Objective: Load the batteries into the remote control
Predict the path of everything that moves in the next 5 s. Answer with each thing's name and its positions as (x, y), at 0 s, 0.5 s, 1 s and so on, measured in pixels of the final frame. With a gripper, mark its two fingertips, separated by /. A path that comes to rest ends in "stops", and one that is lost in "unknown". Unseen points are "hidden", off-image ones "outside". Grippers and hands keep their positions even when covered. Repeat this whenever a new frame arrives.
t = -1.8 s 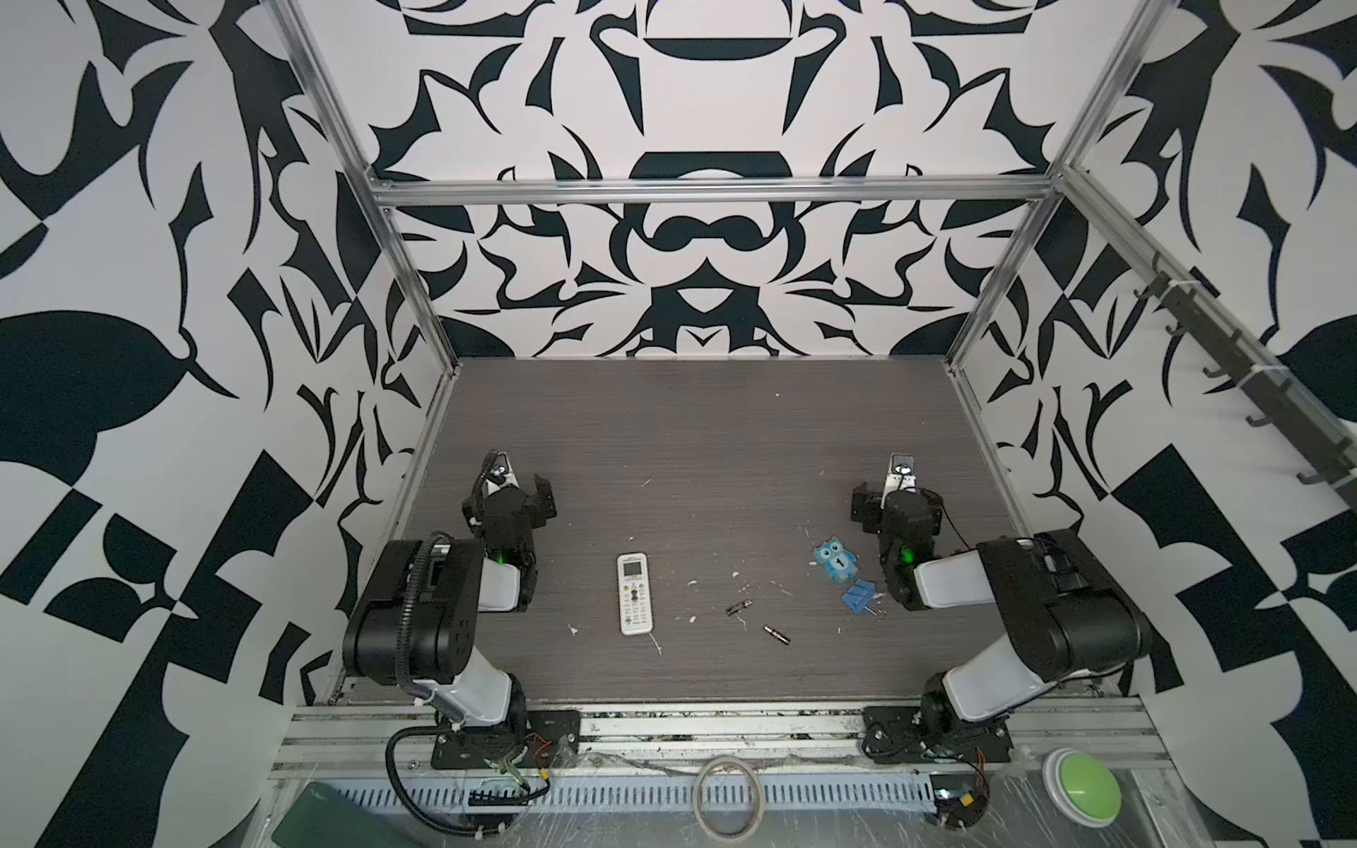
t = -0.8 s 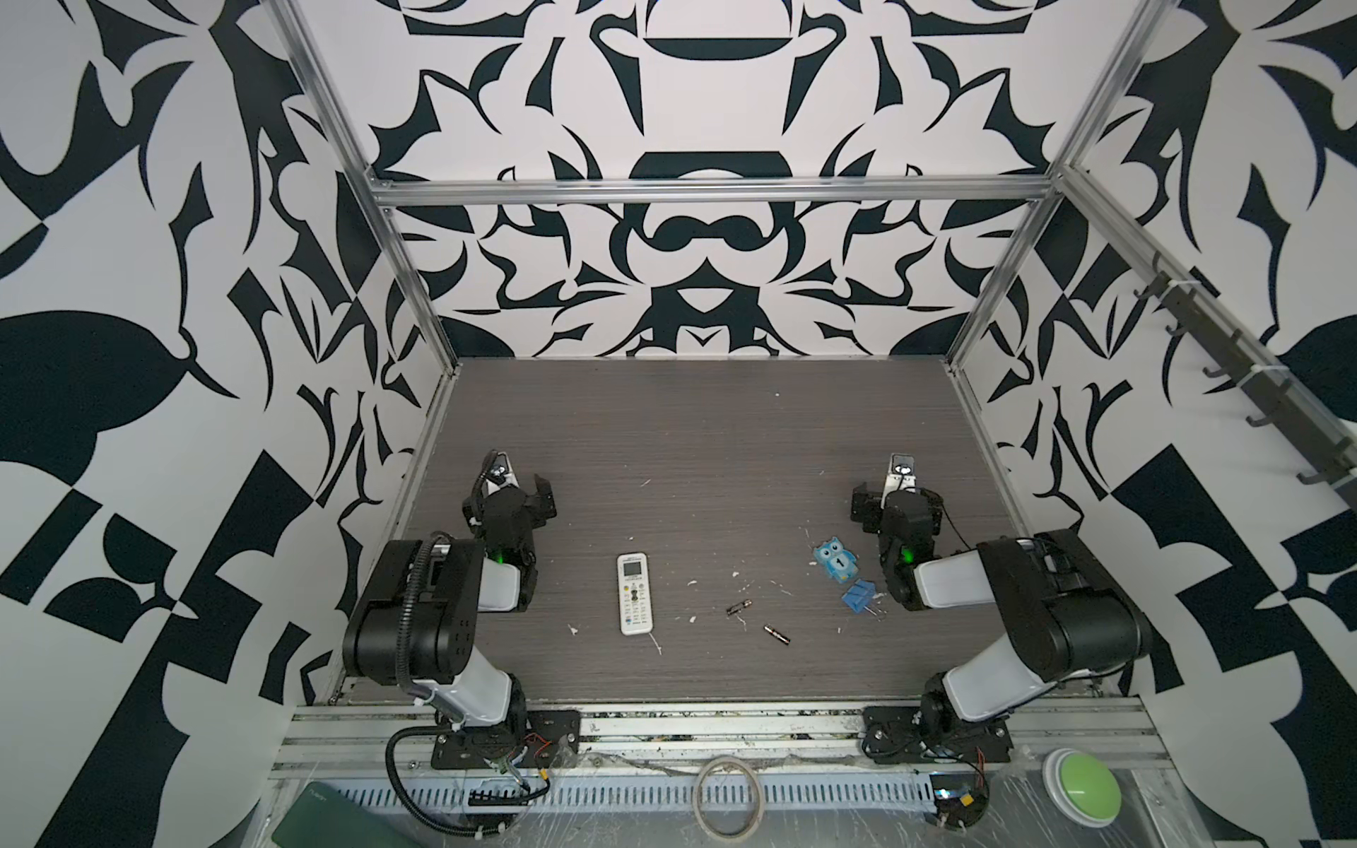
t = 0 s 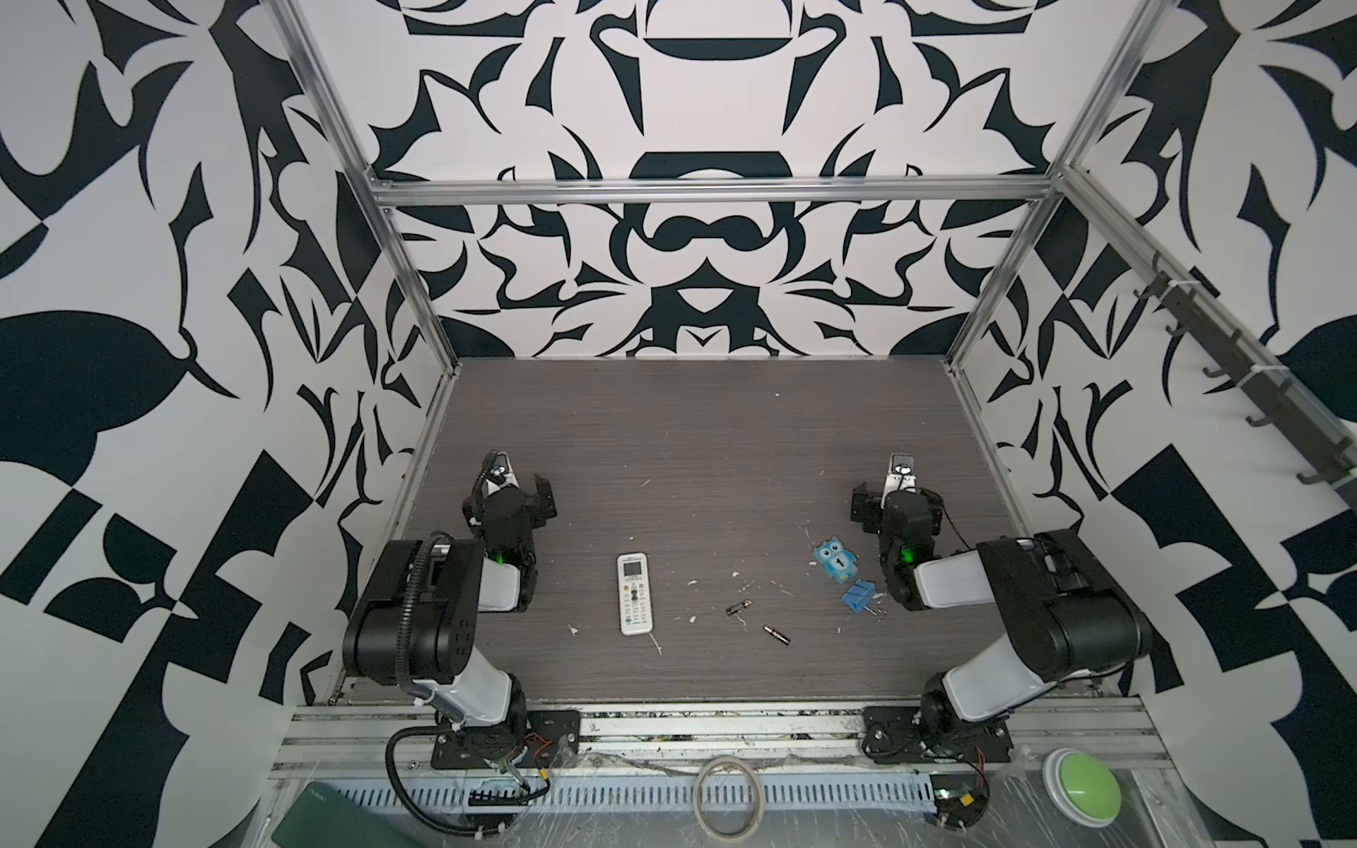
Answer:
white remote control: (634, 594) (634, 594) (634, 594) (634, 594) (634, 594) (634, 594) (634, 594) (637, 594) (642, 578) (658, 555) (681, 538)
robot's left gripper: (480, 490)/(533, 477) (469, 468)/(525, 452) (488, 477)/(542, 451) (571, 529)/(625, 511) (588, 555)/(644, 541) (600, 565)/(652, 555) (612, 572)/(653, 566) (621, 570)/(653, 566) (625, 557)/(653, 552) (646, 510)/(672, 507) (678, 496)/(700, 501)
robot's right gripper: (867, 486)/(922, 491) (865, 464)/(922, 468) (807, 471)/(864, 461) (768, 517)/(816, 495) (748, 542)/(788, 517) (745, 551)/(783, 527) (743, 552)/(779, 529) (745, 550)/(778, 529) (744, 548)/(775, 528) (723, 555)/(748, 534) (709, 539)/(718, 519)

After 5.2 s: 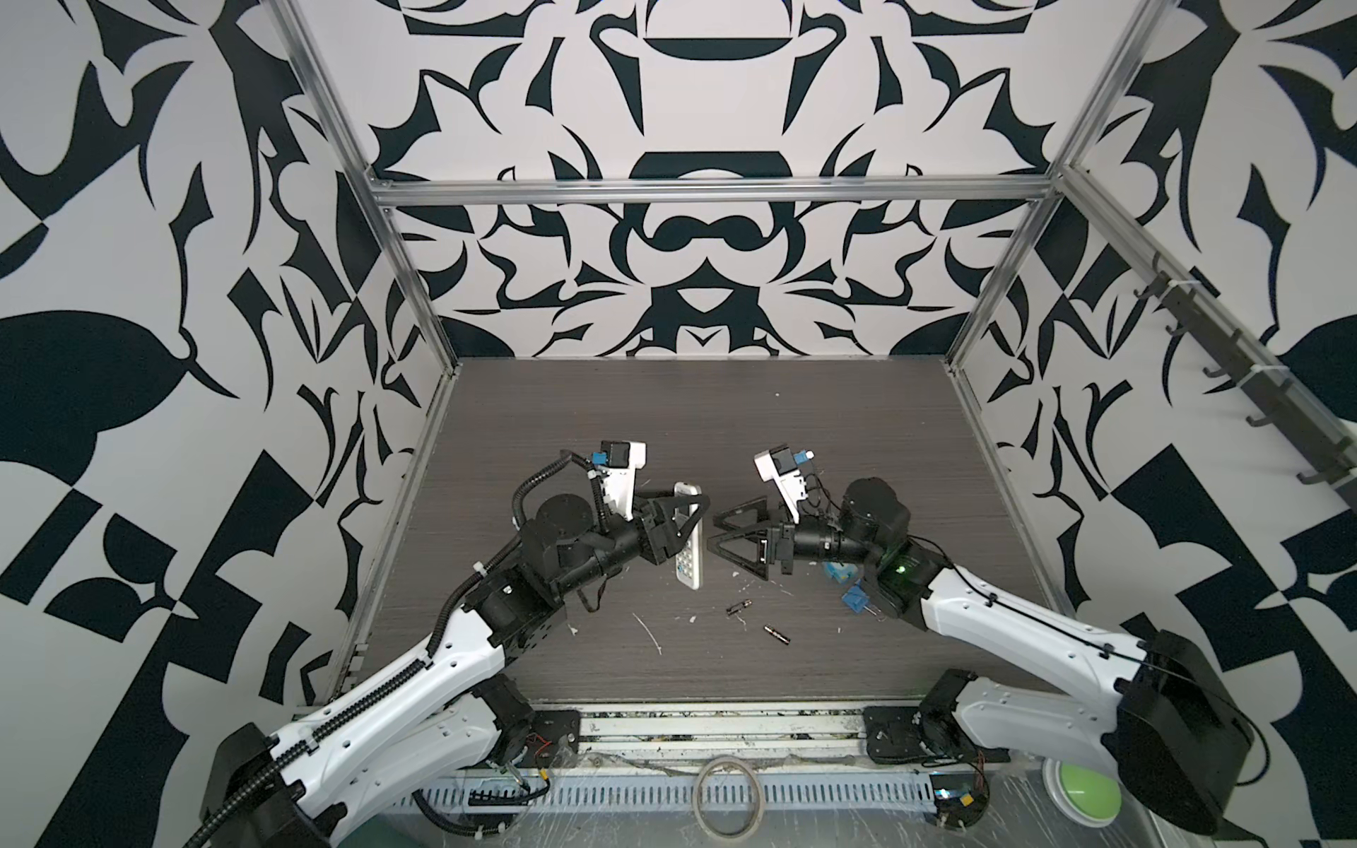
white remote control: (689, 536) (697, 532) (699, 532) (699, 535) (698, 538) (707, 529) (712, 519) (712, 514) (712, 513) (703, 515) (694, 518)
robot's left gripper: (688, 494)/(708, 500) (699, 490)/(716, 500) (702, 482)/(717, 493) (702, 486)/(715, 498) (698, 488)/(713, 499) (660, 486)/(698, 494) (659, 495)/(700, 498) (686, 497)/(717, 499) (693, 490)/(716, 491) stops
robot's right gripper: (708, 544)/(713, 521) (700, 562)/(698, 534) (697, 571)/(692, 543) (698, 568)/(692, 548) (697, 570)/(692, 551) (699, 568)/(704, 546) (703, 546)/(717, 525) stops

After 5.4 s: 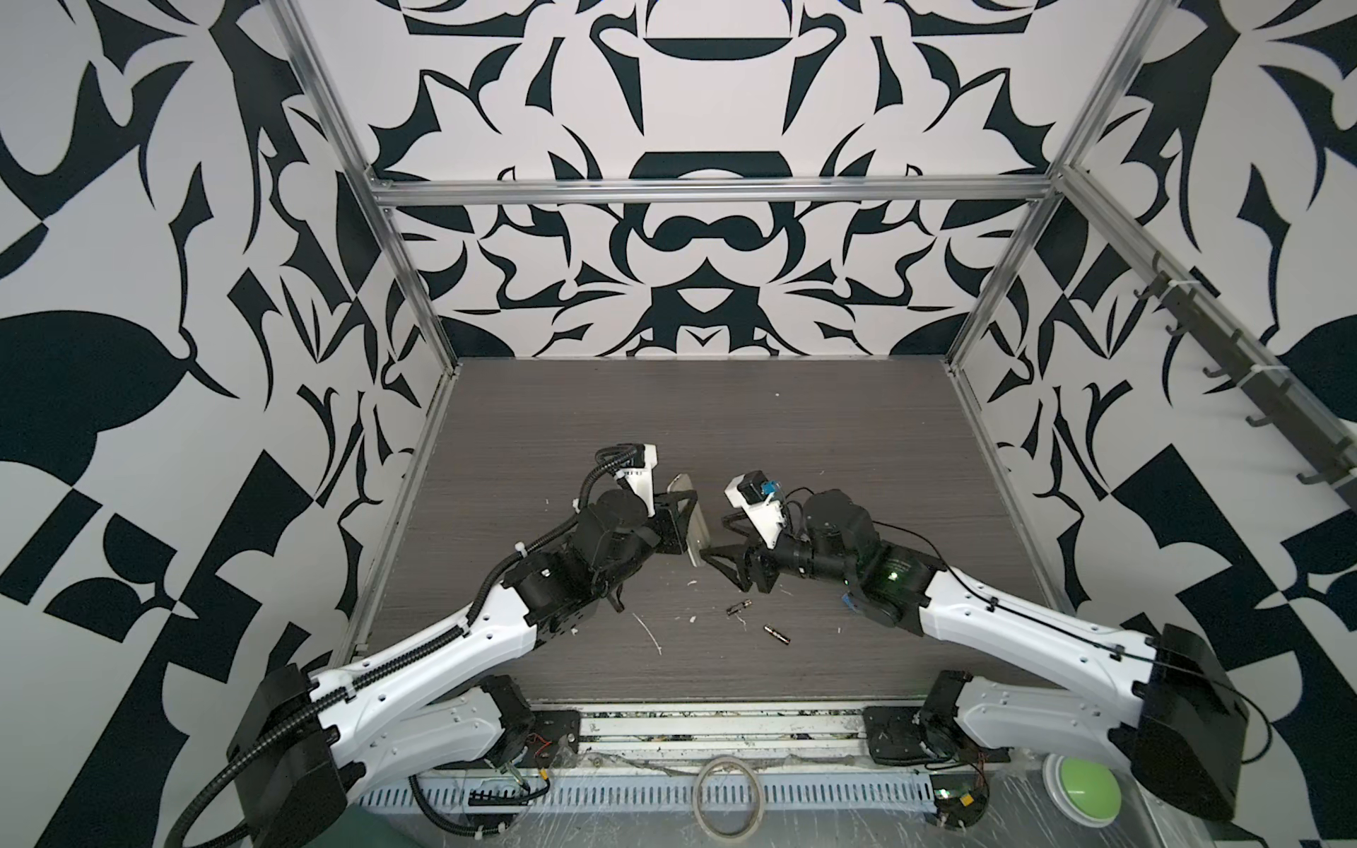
white remote control: (687, 519) (693, 534) (702, 555) (706, 568) (709, 574) (708, 575) (710, 577) (708, 572) (711, 569) (708, 575) (701, 585)
robot's left gripper: (683, 494)/(693, 494) (690, 506)/(699, 507) (701, 525)/(711, 525) (707, 538)/(716, 538) (710, 542)/(719, 542) (710, 543)/(719, 543) (712, 546)/(721, 546) (712, 544)/(721, 544) (715, 541)/(724, 541) (712, 554)/(721, 554) (699, 552)/(707, 551)
robot's right gripper: (701, 554)/(721, 524) (720, 584)/(731, 546) (716, 610)/(719, 588) (721, 607)/(725, 588) (719, 614)/(723, 589) (720, 613)/(726, 584) (720, 613)/(726, 584) (720, 609)/(727, 579) (724, 603)/(731, 578) (729, 586)/(737, 566) (717, 624)/(721, 595)

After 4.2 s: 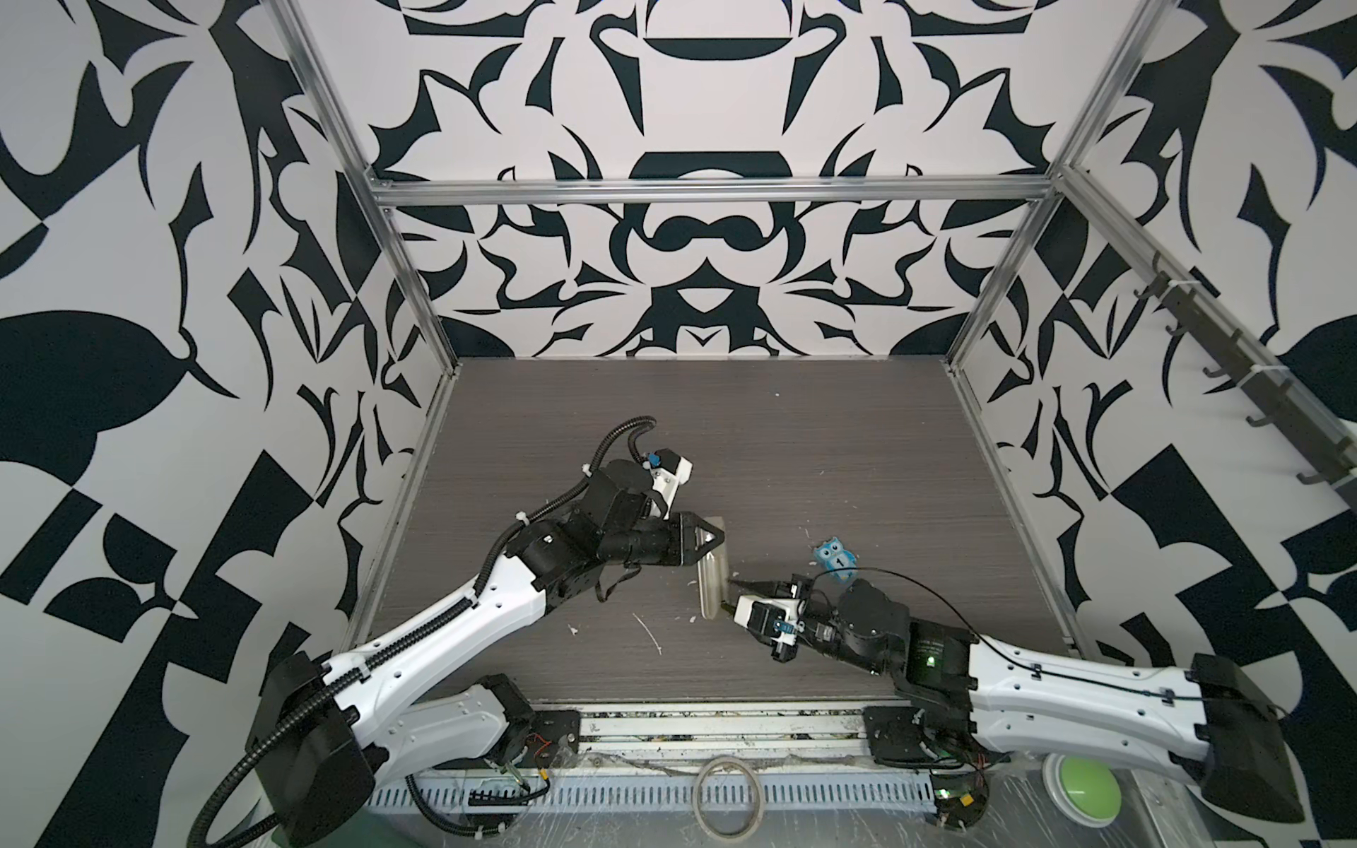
white remote control: (712, 568) (705, 579) (698, 589) stops
robot's left gripper: (714, 540)/(723, 540) (710, 556)/(719, 557) (700, 558)/(708, 558) (702, 564)/(710, 564) stops
robot's right gripper: (724, 602)/(730, 579) (726, 594)/(734, 570) (713, 636)/(715, 608) (710, 645)/(711, 619) (708, 643)/(709, 618) (705, 645)/(707, 622) (705, 643)/(706, 623) (705, 638)/(707, 619) (705, 634)/(707, 618) (707, 626)/(709, 614) (712, 610)/(715, 600)

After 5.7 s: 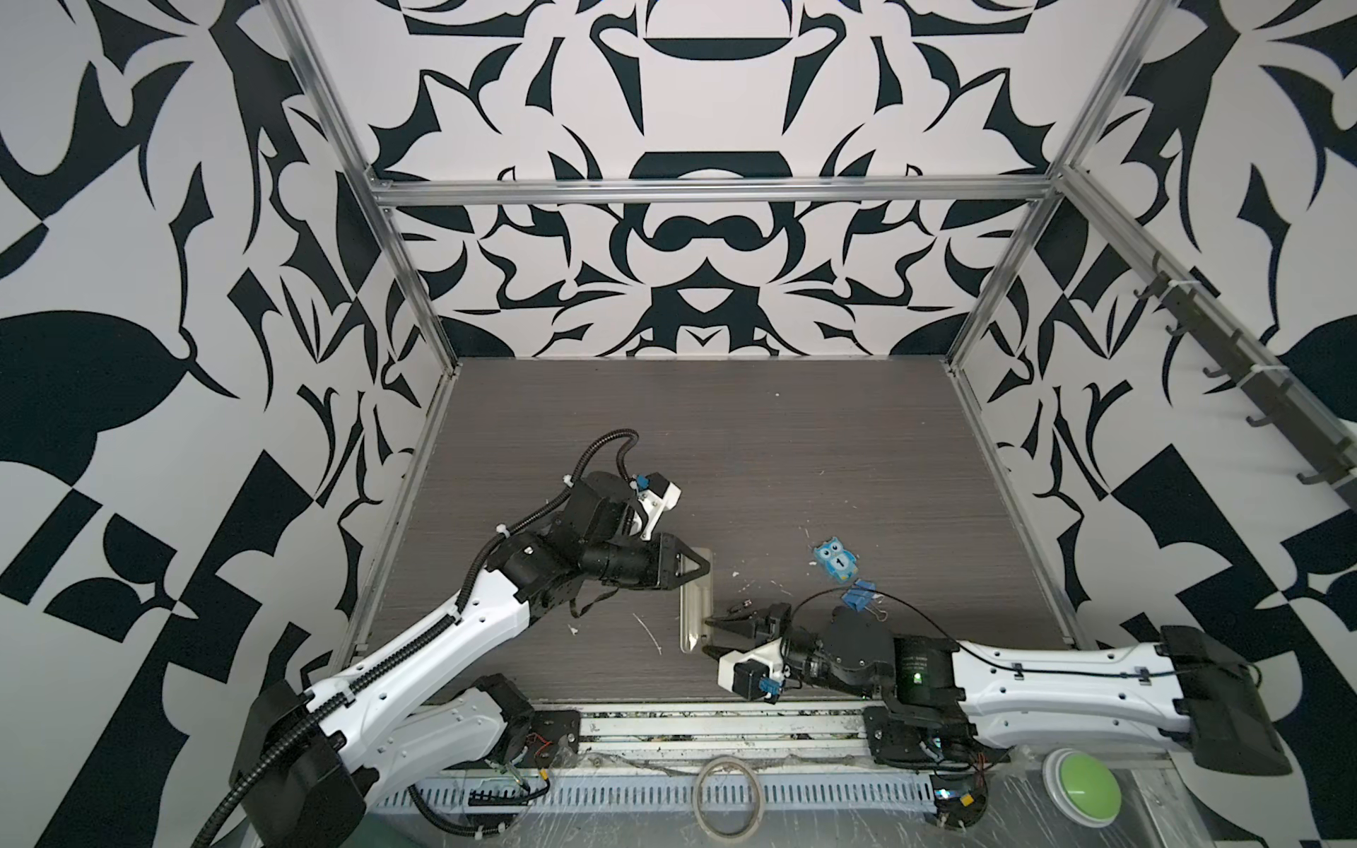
robot's right gripper: (704, 647)/(706, 621) (702, 638)/(704, 618) (703, 632)/(705, 617) stops

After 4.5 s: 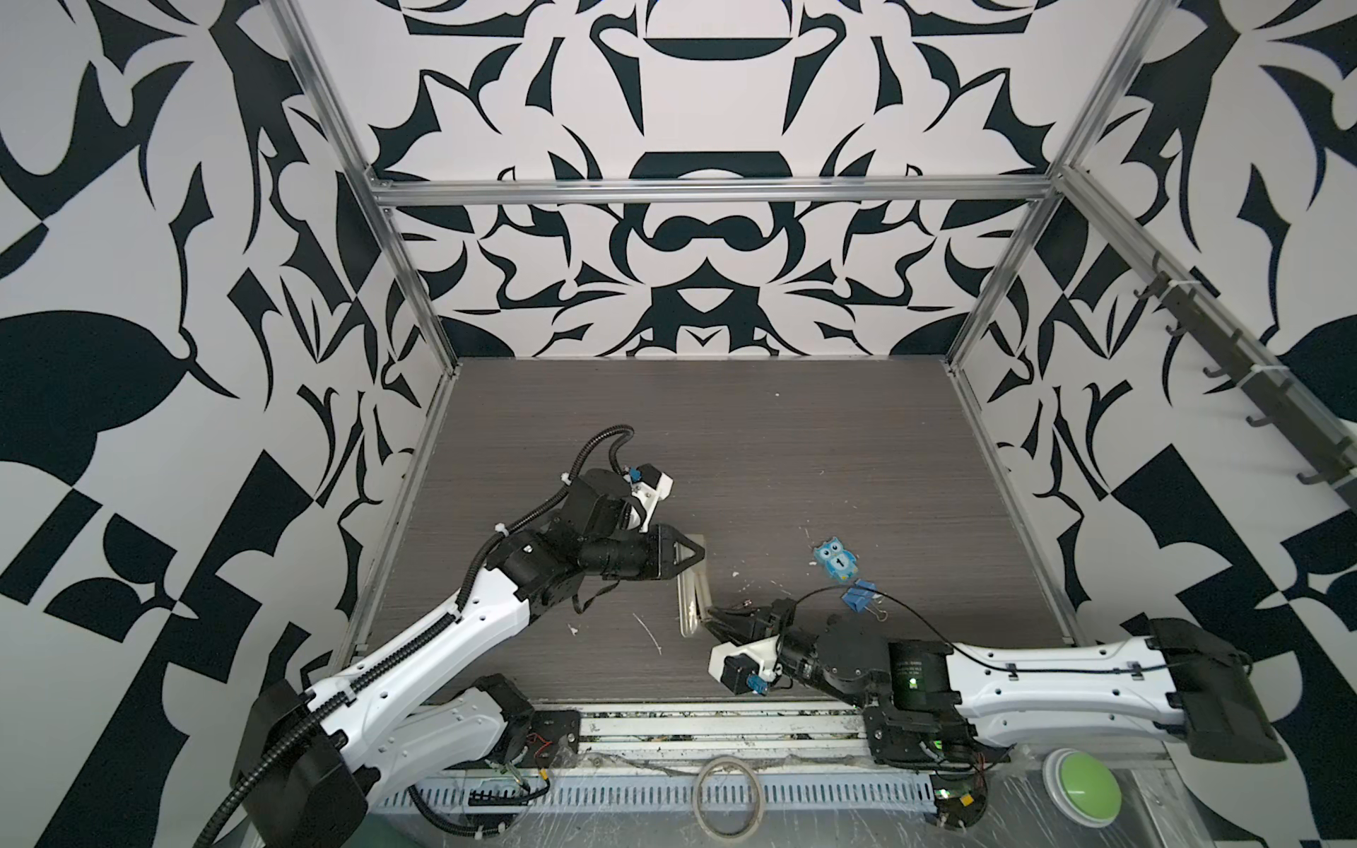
white remote control: (691, 583) (690, 584) (688, 584) (676, 577) (659, 563) (654, 553) stops
robot's left gripper: (694, 557)/(703, 557) (694, 559)/(702, 558) (690, 557)/(698, 556) (676, 548)/(684, 546) (651, 533)/(661, 531) stops
robot's right gripper: (707, 621)/(710, 608) (706, 623)/(710, 604) (705, 623)/(710, 600) (704, 624)/(713, 592) (711, 544)/(734, 511) (689, 573)/(708, 549) (672, 581)/(693, 558) (664, 584)/(682, 564) stops

